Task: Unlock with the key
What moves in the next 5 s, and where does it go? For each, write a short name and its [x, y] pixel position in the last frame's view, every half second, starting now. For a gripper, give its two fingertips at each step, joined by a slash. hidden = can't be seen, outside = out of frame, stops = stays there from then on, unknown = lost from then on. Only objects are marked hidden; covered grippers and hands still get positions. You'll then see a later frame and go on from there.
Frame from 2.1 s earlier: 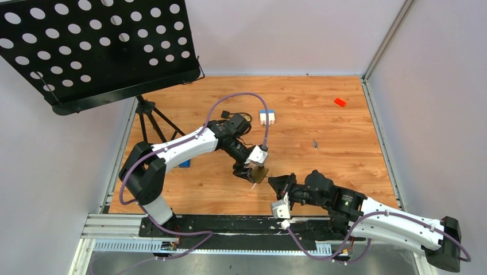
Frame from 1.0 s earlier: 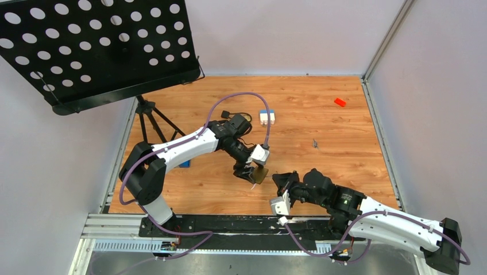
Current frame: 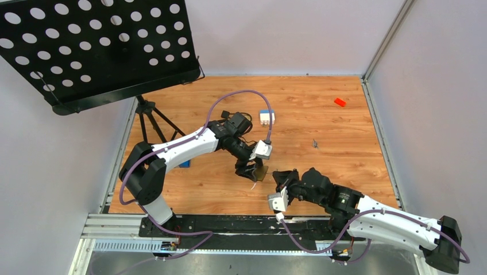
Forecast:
brass padlock: [257, 172] [257, 172] [258, 172] [259, 172] [259, 172] [257, 170] [256, 167] [256, 163] [258, 160] [257, 157] [261, 153]
silver padlock key: [273, 173] [273, 173] [272, 173] [271, 173] [269, 174] hidden hidden hidden [271, 158] [269, 156] hidden
robot's left gripper: [262, 167]/[257, 181] [262, 167]/[258, 181] [264, 166]/[261, 179] [264, 167]/[260, 180] [264, 167]/[260, 180] [262, 167]/[259, 180] [261, 159]/[260, 174] [263, 155]/[262, 170] [260, 150]/[260, 166] stops
robot's right gripper: [272, 175]/[272, 175] [272, 175]/[272, 175] [272, 174]/[272, 174] [271, 175]/[271, 175] [268, 175]/[268, 175] [266, 174]/[266, 174] [267, 166]/[267, 165] [270, 169]/[272, 153] [270, 149]/[278, 129] [263, 153]/[270, 139] [259, 155]/[263, 149]

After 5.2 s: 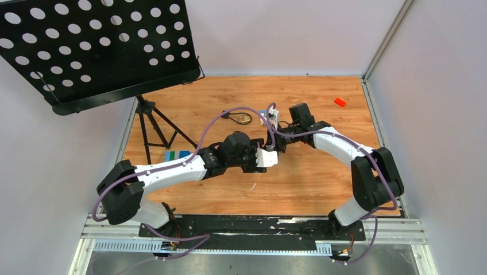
brass padlock: [263, 152] [263, 149] [266, 149] [268, 150] [271, 147] [280, 141] [299, 124] [303, 119] stops
robot's left gripper: [260, 147]/[262, 163] [263, 149]/[263, 158] [255, 137]/[256, 152] [260, 151]/[260, 155] [261, 161]/[260, 166] [263, 159]/[261, 170] [254, 145]/[253, 160] [249, 145]/[250, 161] [245, 141]/[248, 158] [239, 132]/[246, 151] [236, 130]/[245, 150]
robot's right gripper: [259, 156]/[261, 153] [266, 148]/[267, 147] [269, 150]/[270, 148] [271, 151]/[271, 149] [273, 145]/[274, 144] [279, 140]/[280, 139] [307, 118]/[309, 118] [307, 115]/[309, 116] [309, 116]/[314, 120] [313, 105]/[326, 107] [322, 99]/[340, 94]

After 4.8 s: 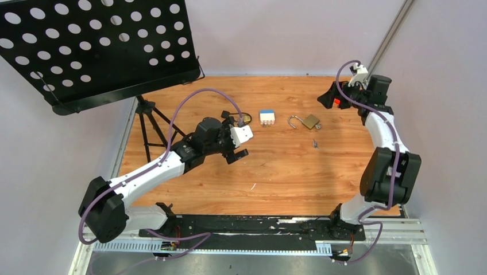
black cable lock: [237, 117] [237, 117] hidden hidden [237, 117] [236, 118] [235, 127] [239, 138] [242, 150] [243, 154] [243, 154]
robot's left gripper: [236, 131]/[244, 151] [235, 130]/[246, 149] [241, 124]/[250, 142] [239, 112]/[248, 127] [232, 115]/[240, 126] [236, 118]/[242, 127] [234, 129]/[238, 135] [235, 139]/[237, 143] [254, 163]/[254, 164] [246, 148]/[250, 162] [233, 142]/[239, 160]
robot's right gripper: [319, 98]/[336, 96] [325, 100]/[345, 92] [320, 114]/[340, 107] [314, 122]/[332, 113] [312, 124]/[329, 115] [312, 125]/[328, 115] [312, 125]/[328, 116] [311, 125]/[328, 116] [311, 126]/[327, 117] [311, 126]/[327, 118] [307, 135]/[324, 128]

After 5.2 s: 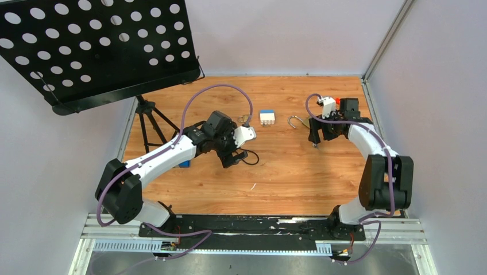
small grey key: [315, 144] hidden hidden [316, 147] [316, 147] [317, 147] [318, 147] [306, 143] [289, 143] [276, 150] [273, 153]
robot's left gripper: [231, 144]/[237, 162] [231, 144]/[237, 163] [231, 144]/[238, 163] [232, 145]/[238, 164] [232, 145]/[238, 164] [232, 145]/[238, 164] [232, 145]/[238, 164] [233, 144]/[240, 162] [252, 140]/[257, 157] [263, 145]/[265, 160] [267, 142]/[267, 161]
robot's right gripper: [309, 139]/[324, 133] [309, 144]/[320, 139] [311, 144]/[315, 142] [313, 144]/[316, 142] [313, 144]/[317, 142] [315, 144]/[317, 143] [316, 144]/[316, 144] [309, 141]/[309, 141] [288, 140]/[288, 140] [275, 149]/[275, 149] [274, 147]/[274, 147]

